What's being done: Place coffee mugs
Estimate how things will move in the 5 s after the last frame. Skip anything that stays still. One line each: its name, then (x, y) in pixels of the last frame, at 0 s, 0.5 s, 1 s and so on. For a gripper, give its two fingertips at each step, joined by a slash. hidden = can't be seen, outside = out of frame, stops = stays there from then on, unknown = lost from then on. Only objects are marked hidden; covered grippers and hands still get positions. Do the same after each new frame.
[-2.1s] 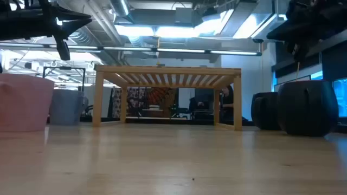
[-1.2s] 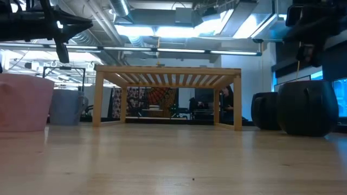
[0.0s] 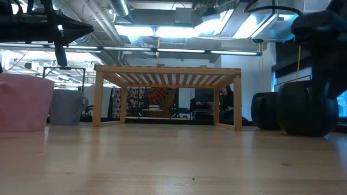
black mug: (307, 108) (307, 108) (305, 108) (308, 102) (323, 83) (286, 66) (249, 48) (218, 37) (211, 52) (211, 59) (209, 61)
robot's right gripper: (316, 92)/(332, 98) (293, 106)/(315, 111) (296, 113)/(300, 114) (300, 100)/(302, 101) (310, 68)/(310, 69) outside outside (210, 22)/(210, 23) (204, 42)/(204, 42) (204, 53)/(204, 53) (203, 54)/(203, 55)

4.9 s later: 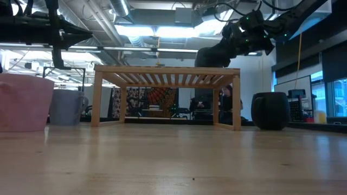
robot's right gripper: (203, 53)/(203, 54) (204, 54)/(204, 58) (215, 56)/(216, 61) (243, 49)/(244, 56) (263, 84)/(269, 88) (257, 97)/(264, 99) (257, 97)/(264, 99) (261, 74)/(266, 77) (275, 94)/(275, 96) (274, 104)/(273, 104) (281, 100)/(280, 100)

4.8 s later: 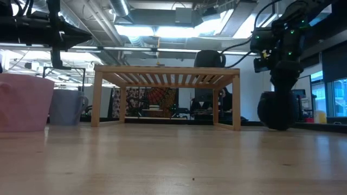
black mug: (278, 111) (266, 99) (255, 88) (243, 82) (225, 96) (219, 102) (220, 102) (220, 102) (221, 102) (224, 102) (224, 102)
robot's left gripper: (92, 37)/(92, 35) (90, 40)/(90, 38) (95, 39)/(95, 32) (98, 45)/(98, 38) (99, 43)/(98, 35) (98, 40)/(97, 32) (99, 40)/(97, 33) (99, 42)/(98, 35) (100, 44)/(99, 37) stops
robot's right gripper: (278, 105)/(278, 105) (280, 81)/(280, 81) (280, 61)/(280, 61) (260, 68)/(260, 68) (241, 84)/(241, 84) (228, 72)/(222, 79) outside/(211, 10) (199, 52)/(221, 59) (204, 83)/(226, 87) (232, 79)/(252, 82) (239, 101)/(257, 104)

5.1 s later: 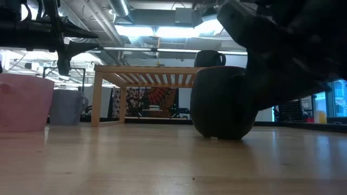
black mug: (224, 102) (224, 102) (188, 50) (163, 21) (172, 38) (179, 57) (180, 61) stops
robot's right gripper: (238, 105)/(255, 108) (243, 107)/(248, 107) (198, 29)/(202, 30) (166, 14)/(169, 15) (174, 38)/(176, 39) (178, 60)/(180, 60) (179, 62)/(182, 62) (176, 61)/(184, 62) (171, 51)/(185, 53) (188, 9)/(202, 14) (214, 29)/(226, 31)

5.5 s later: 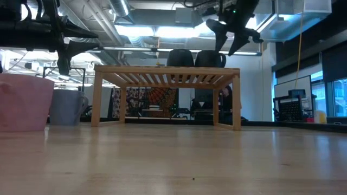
robot's left gripper: (100, 44)/(99, 37) (100, 45)/(99, 37) (100, 45)/(99, 37) (99, 41)/(99, 33) (98, 37)/(96, 29) (98, 40)/(96, 32) (98, 40)/(96, 32) (99, 43)/(99, 35) (100, 46)/(99, 38) stops
robot's right gripper: (216, 54)/(228, 56) (213, 58)/(225, 59) (205, 54)/(217, 58) (207, 32)/(218, 41) outside outside outside outside outside outside outside

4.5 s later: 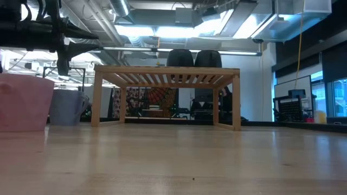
black mug: hidden (298, 31) (215, 22) (162, 21) (155, 62) (158, 90) (157, 96) (156, 101) stops
robot's right gripper: outside outside (206, 17)/(209, 19) (167, 19)/(170, 22) (174, 63)/(178, 64) (180, 102)/(185, 103) (164, 96)/(185, 99) (160, 28)/(182, 37) (156, 4)/(181, 14) (171, 62)/(200, 74) (158, 94)/(182, 97)

